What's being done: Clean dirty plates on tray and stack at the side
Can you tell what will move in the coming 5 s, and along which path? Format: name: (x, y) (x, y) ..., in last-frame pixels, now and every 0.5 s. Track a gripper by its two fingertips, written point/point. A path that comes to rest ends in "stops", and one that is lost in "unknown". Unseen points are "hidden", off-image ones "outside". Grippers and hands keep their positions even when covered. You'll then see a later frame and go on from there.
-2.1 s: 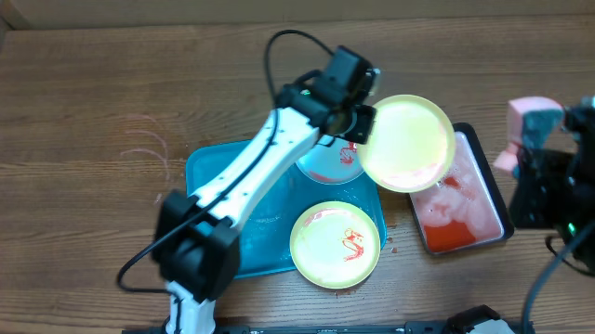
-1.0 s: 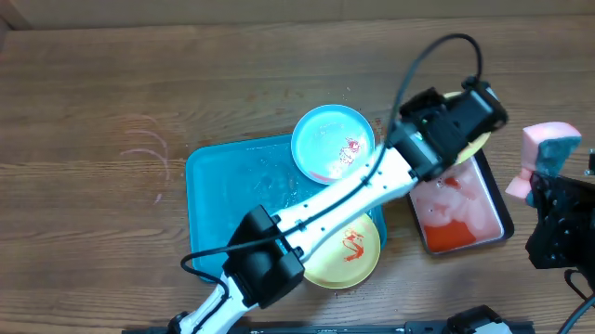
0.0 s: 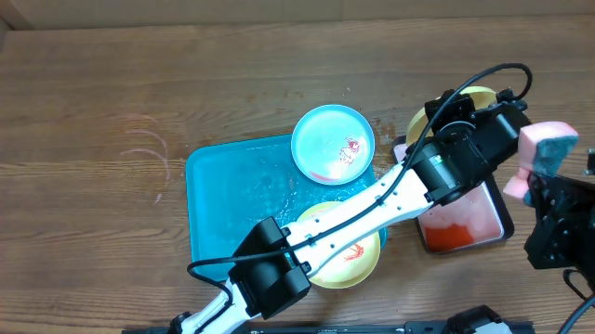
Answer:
yellow plate with pink smear: (453, 122) (451, 121) (455, 127) (459, 133) (455, 135) (445, 135) (382, 103) (304, 79) (226, 113) (144, 154) (124, 173)
pink and teal sponge: (539, 161) (536, 163) (537, 162) (537, 160) (537, 160) (537, 160) (537, 161) (534, 159) (516, 151) (480, 134) (463, 128)
robot's left gripper: (448, 93)/(449, 93) (448, 88)/(448, 89) (457, 92)/(457, 92) (448, 109)/(448, 109) (455, 103)/(455, 103) (440, 106)/(441, 106) (401, 83)/(401, 83) (241, 68)/(241, 68) (180, 122)/(180, 121) (105, 180)/(105, 180) (91, 206)/(91, 205)
robot's right gripper: (532, 178)/(532, 178) (529, 179)/(529, 179) (529, 178)/(529, 178) (529, 177)/(530, 177) (529, 176)/(530, 176) (529, 177)/(530, 177) (529, 176)/(530, 176) (529, 177)/(529, 177) (514, 172)/(514, 172) (477, 148)/(477, 148) (462, 143)/(463, 143)

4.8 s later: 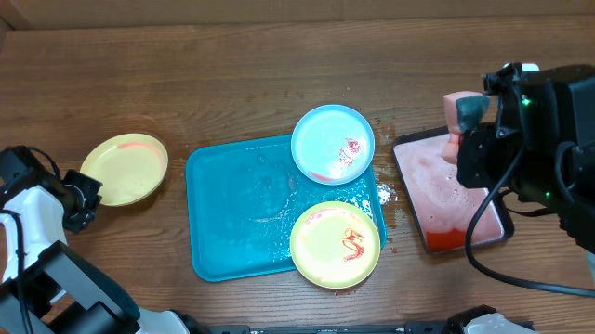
light blue plate: (333, 145) (333, 145) (333, 145) (333, 145) (333, 145) (333, 145) (334, 145) (337, 149) (332, 152) (303, 152) (298, 160)
pink and teal sponge: (465, 128) (461, 129) (461, 129) (461, 129) (461, 129) (460, 129) (457, 131) (453, 132) (452, 133) stops
robot's left gripper: (95, 201)/(95, 201) (94, 210)/(95, 210) (92, 212)/(96, 204) (185, 146)/(216, 137) (289, 132)/(311, 141) (293, 123)/(316, 132) (294, 129)/(313, 137) (297, 135)/(309, 140) (299, 141)/(299, 141) (259, 152)/(260, 152) (261, 162)/(262, 162)
robot's right gripper: (464, 143)/(464, 143) (461, 144)/(462, 144) (461, 144)/(461, 144) (461, 143)/(461, 143) (461, 144)/(461, 144) (461, 144)/(461, 144) (456, 146)/(456, 146) (453, 147)/(454, 146) (451, 147)/(452, 147) (451, 146)/(451, 146) (446, 143)/(446, 143)

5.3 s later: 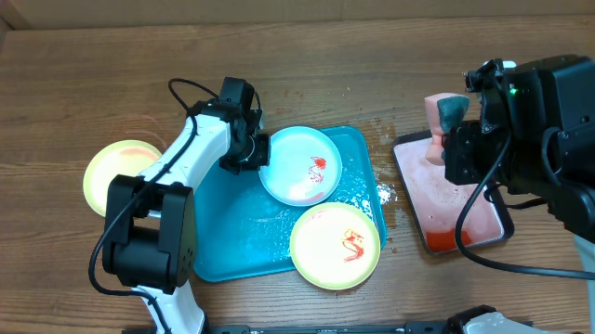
pink and teal sponge: (446, 129) (419, 125) (401, 122) (356, 146) (307, 170) (298, 168) (308, 167) (312, 170) stops
robot's left gripper: (261, 164)/(261, 164) (260, 168)/(260, 168) (264, 171)/(265, 171) (265, 170)/(265, 170) (266, 173)/(267, 173) (267, 174)/(267, 174) (267, 175)/(267, 175) stops
robot's right gripper: (446, 143)/(447, 143) (422, 139)/(422, 139) (407, 135)/(407, 135) (361, 149)/(361, 149) (291, 185)/(292, 185) (306, 167)/(306, 167) (311, 167)/(311, 167) (312, 166)/(312, 166) (313, 167)/(313, 167) stops

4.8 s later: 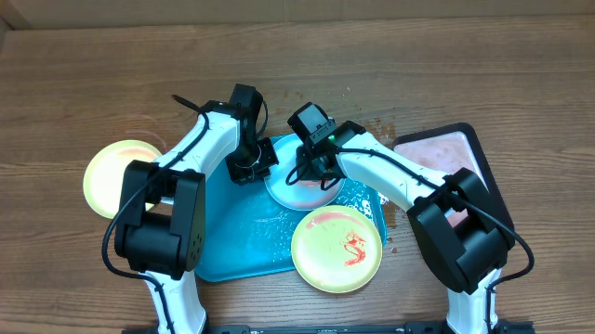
pink and teal sponge: (313, 172) (313, 172) (315, 169) (334, 169) (328, 168) (315, 166) (324, 162) (320, 177) (292, 184) (296, 173) (333, 160)
robot's right gripper: (316, 170)/(316, 170) (316, 170)/(316, 170) (312, 165)/(312, 165) (342, 172)/(342, 172) (307, 189)/(307, 189) (292, 172)/(292, 172) (337, 160)/(337, 160) (324, 181)/(324, 181) (286, 188)/(287, 188) (299, 160)/(299, 160) (335, 157)/(335, 157)

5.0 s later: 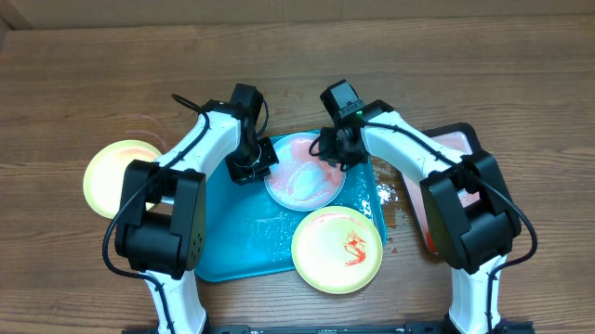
light blue plate: (305, 172) (305, 172) (305, 172) (305, 172) (306, 172) (309, 171) (310, 171) (310, 171) (310, 171) (310, 171) (284, 139)
pink and teal sponge: (333, 160) (337, 173) (325, 178) (330, 175) (335, 167) (340, 164) (311, 186) (295, 171) (324, 159) (325, 116) (426, 116)
robot's left gripper: (265, 178)/(265, 178) (265, 178)/(265, 178) (265, 178)/(265, 178) (265, 179)/(266, 178) (265, 178)/(266, 178) (269, 178)/(270, 178) (269, 178)/(270, 178) (269, 178)/(270, 178) (269, 178)/(270, 178) (269, 178)/(270, 178) (248, 147)/(248, 147)
robot's right gripper: (335, 157)/(335, 157) (336, 183)/(336, 183) (325, 184)/(325, 184) (330, 182)/(330, 182) (338, 163)/(338, 163) (342, 166)/(342, 166) (304, 193)/(304, 193) (296, 171)/(296, 171) (327, 160)/(327, 160) (339, 126)/(339, 126) (430, 132)/(430, 132)

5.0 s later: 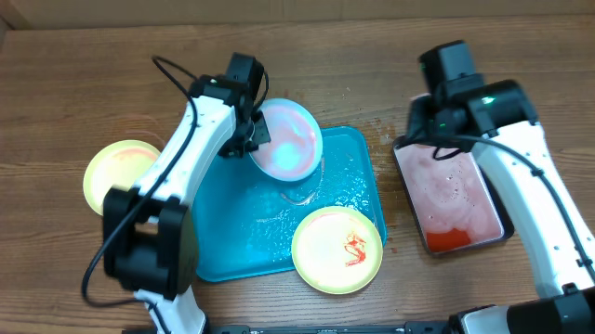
light blue plate: (284, 139) (283, 148) (274, 139) (267, 137) (263, 139) (262, 138) (263, 133) (262, 130) (261, 130) (272, 127) (282, 128)
pink and teal sponge: (426, 116) (463, 142) (459, 152) (458, 155) stops
robot's left gripper: (248, 147)/(248, 147) (242, 143)/(242, 143) (234, 142)/(235, 143) (229, 146)/(229, 146) (233, 140)/(233, 140) (230, 131)/(231, 131) (241, 119)/(241, 119) (239, 117)/(240, 117) (239, 118)/(239, 118) (242, 118)/(242, 118) (246, 125)/(247, 126)
robot's right gripper: (430, 132)/(430, 132) (467, 142)/(467, 142) (461, 153)/(461, 153) (460, 157)/(460, 157) stops

